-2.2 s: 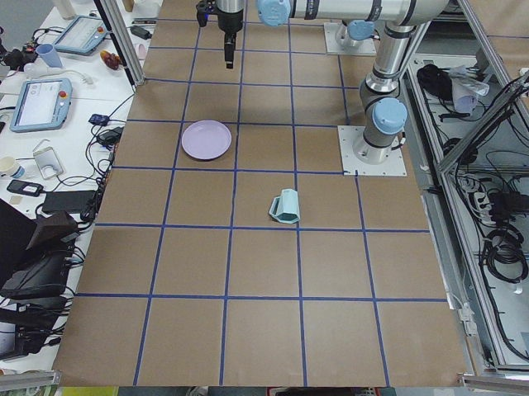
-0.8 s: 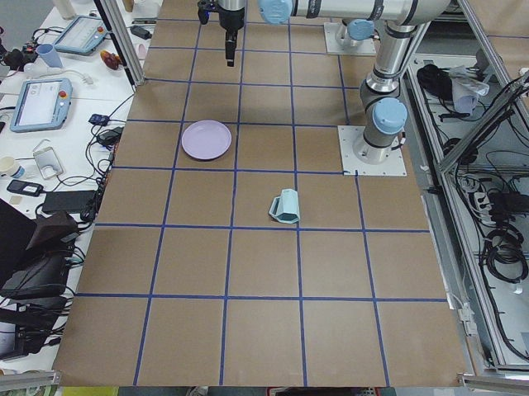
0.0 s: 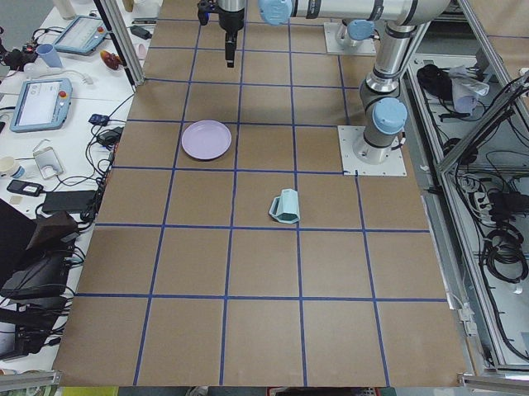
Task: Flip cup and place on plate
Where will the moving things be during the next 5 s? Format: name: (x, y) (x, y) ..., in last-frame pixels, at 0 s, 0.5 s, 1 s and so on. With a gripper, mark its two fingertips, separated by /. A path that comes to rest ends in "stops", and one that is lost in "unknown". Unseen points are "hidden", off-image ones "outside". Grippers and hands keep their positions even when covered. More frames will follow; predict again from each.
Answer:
robot's left gripper: (231, 69)/(232, 52) (230, 71)/(232, 54) (229, 84)/(230, 66) (234, 101)/(235, 81) (248, 127)/(246, 105) (259, 156)/(258, 131) (269, 185)/(268, 158) (274, 204)/(274, 176) (278, 219)/(278, 191) (282, 225)/(280, 199) (285, 227)/(284, 203)

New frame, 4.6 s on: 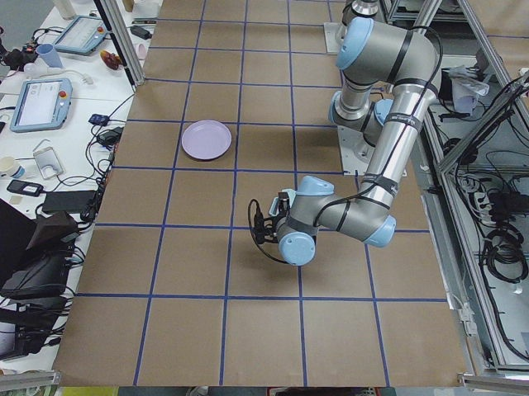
robot's left gripper: (283, 225)/(281, 199) (286, 227)/(284, 203) (287, 222)/(289, 200) (289, 222)/(292, 201) (291, 217)/(295, 197) (291, 216)/(294, 198) (288, 212)/(291, 195) (288, 209)/(291, 192) (288, 206)/(291, 193) (288, 199)/(289, 196) (288, 199)/(289, 196)

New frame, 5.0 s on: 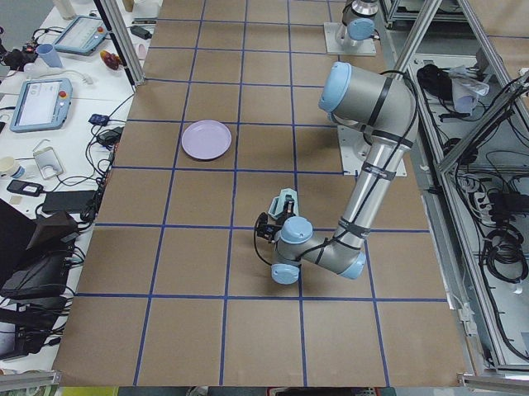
mint green faceted cup: (285, 206) (281, 205) (279, 203) (276, 198) (271, 190) (258, 171) (245, 149) (230, 127) (213, 107) (204, 108) (201, 113)
robot's left gripper: (288, 199)/(289, 195) (286, 196)/(286, 195) (283, 193)/(283, 191) (282, 192)/(283, 190) (278, 183)/(278, 181) (263, 164)/(264, 162) (248, 140)/(248, 137) (233, 115)/(233, 112) (219, 101)/(220, 99) (208, 102)/(209, 100) (207, 119)/(208, 117)

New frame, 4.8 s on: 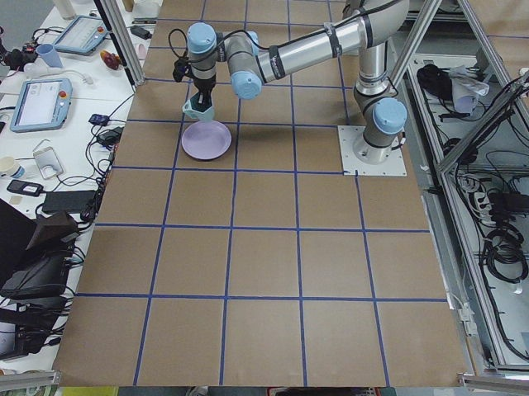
mint green faceted cup: (200, 109) (202, 118) (203, 127) (204, 131) stops
robot's left gripper: (206, 112)/(206, 110) (208, 122)/(209, 121) (210, 127)/(211, 126) (211, 130)/(212, 128) (212, 131)/(213, 129) (213, 131)/(214, 130) (210, 132)/(217, 121) (211, 119)/(219, 105) (219, 104)/(228, 89) (229, 81)/(235, 65) (234, 65)/(238, 48)

